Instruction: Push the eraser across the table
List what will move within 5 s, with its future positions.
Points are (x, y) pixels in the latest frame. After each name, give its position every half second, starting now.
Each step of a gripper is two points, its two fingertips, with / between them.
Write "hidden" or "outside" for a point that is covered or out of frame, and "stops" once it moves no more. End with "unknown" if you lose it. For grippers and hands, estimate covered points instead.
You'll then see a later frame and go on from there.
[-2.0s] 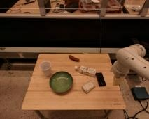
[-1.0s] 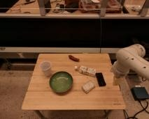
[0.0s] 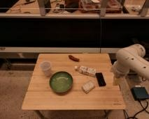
robot's right gripper: (114, 84)/(111, 71) (113, 85)/(110, 71) (113, 86)/(112, 74) (112, 87)/(112, 84) (106, 87)/(106, 86) (103, 87)/(103, 86) (103, 88)/(103, 87) (104, 89)/(104, 88) (104, 89)/(103, 88) (102, 87)/(102, 87) (100, 84)/(100, 83)

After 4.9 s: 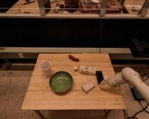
black eraser: (100, 78) (100, 75) (100, 72) (99, 70) (98, 68) (97, 67) (96, 66) (94, 63) (93, 62) (93, 61) (93, 61)
robot's right gripper: (100, 85)/(100, 84) (100, 82)/(100, 81) (100, 79)/(100, 78) (100, 76)/(100, 75) (99, 75)/(99, 74) (99, 75)/(99, 74) (98, 73)/(98, 72) (97, 70)/(97, 70) (96, 68)/(96, 68) (96, 67)/(96, 66) (96, 66)/(96, 65)

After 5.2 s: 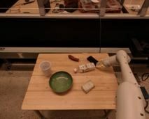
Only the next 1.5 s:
black eraser: (93, 60) (93, 60) (92, 59) (90, 58)
robot's right gripper: (96, 65)/(96, 64) (96, 65)/(96, 64) (96, 64)/(96, 63) (93, 63)/(93, 63)

